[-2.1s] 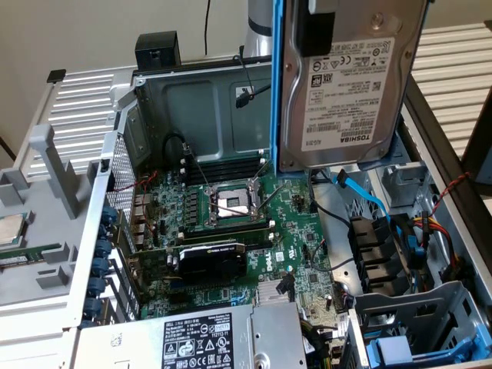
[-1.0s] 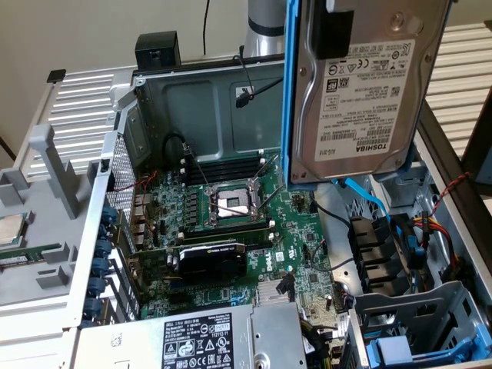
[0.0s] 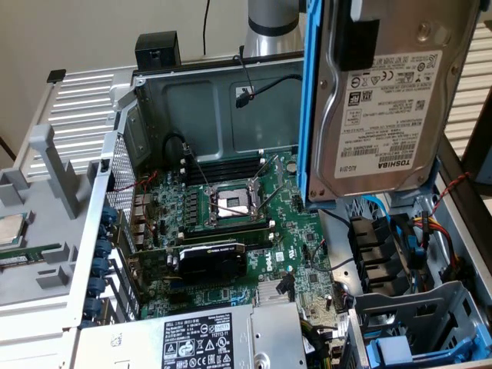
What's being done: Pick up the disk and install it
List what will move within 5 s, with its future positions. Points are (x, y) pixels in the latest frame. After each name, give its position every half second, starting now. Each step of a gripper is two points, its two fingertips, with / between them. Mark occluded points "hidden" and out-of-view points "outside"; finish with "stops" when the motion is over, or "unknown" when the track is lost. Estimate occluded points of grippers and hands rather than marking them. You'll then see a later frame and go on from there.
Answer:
hard disk in blue caddy: (389, 76) (403, 79) (415, 86) (424, 95) (438, 108) (448, 113) (455, 111) (461, 107) (465, 109) (467, 118) (463, 138)
black two-finger gripper: (356, 68)/(351, 55) (371, 72)/(366, 59) (384, 81)/(378, 67) (396, 93)/(389, 78) (412, 109)/(404, 94) (424, 117)/(416, 101) (431, 116)/(422, 100) (438, 114)/(429, 98) (444, 118)/(434, 101) (447, 129)/(437, 112) (445, 152)/(435, 134)

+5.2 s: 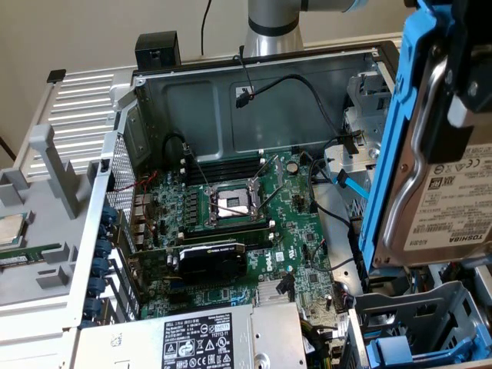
hard disk in blue caddy: (462, 146) (460, 165) (460, 181) (461, 193) (462, 203) (458, 213) (454, 211) stops
black two-finger gripper: (444, 161)/(434, 143) (443, 181)/(433, 163) (444, 199)/(434, 180) (446, 213)/(436, 193) (447, 224)/(437, 204) (443, 233)/(434, 213) (439, 230)/(430, 210) stops

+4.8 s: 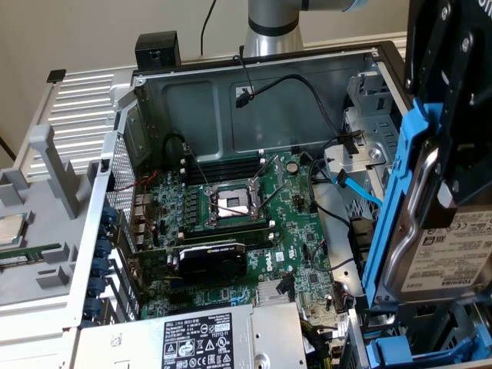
hard disk in blue caddy: (451, 207) (451, 213) (450, 217) (450, 218) (448, 221) (446, 224) (445, 227) (443, 230) stops
black two-finger gripper: (437, 227)/(427, 207) (436, 233)/(426, 213) (435, 236)/(426, 216) (435, 237)/(426, 217) (433, 240)/(424, 220) (432, 243)/(423, 223) (430, 246)/(422, 226) (428, 248)/(420, 228) (427, 248)/(419, 228) stops

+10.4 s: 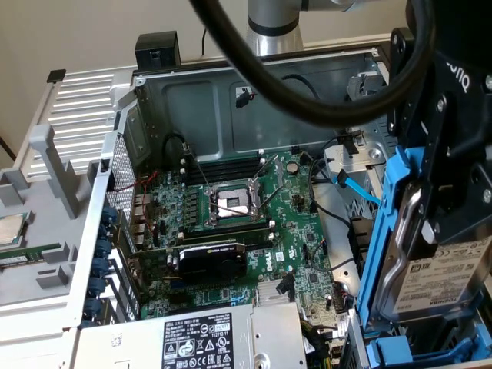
hard disk in blue caddy: (436, 238) (436, 238) (436, 238) (436, 238) (436, 238) (435, 240) (435, 242) (435, 242) (434, 246) (432, 255) (430, 263)

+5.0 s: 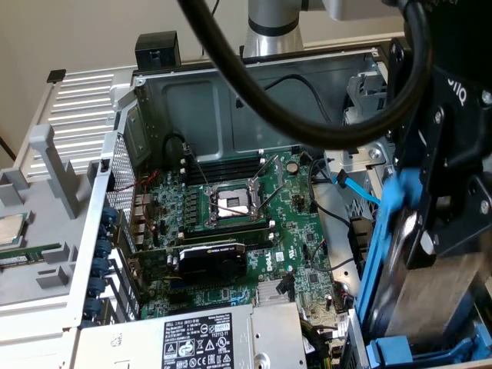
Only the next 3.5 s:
hard disk in blue caddy: (430, 263) (426, 279) (422, 294) (417, 310) (414, 323) stops
black two-finger gripper: (420, 267)/(407, 234) (421, 268)/(405, 228) (423, 269)/(404, 222) (424, 270)/(402, 215) (425, 271)/(401, 211) (425, 271)/(401, 211) (423, 266)/(400, 206) (421, 260)/(399, 202)

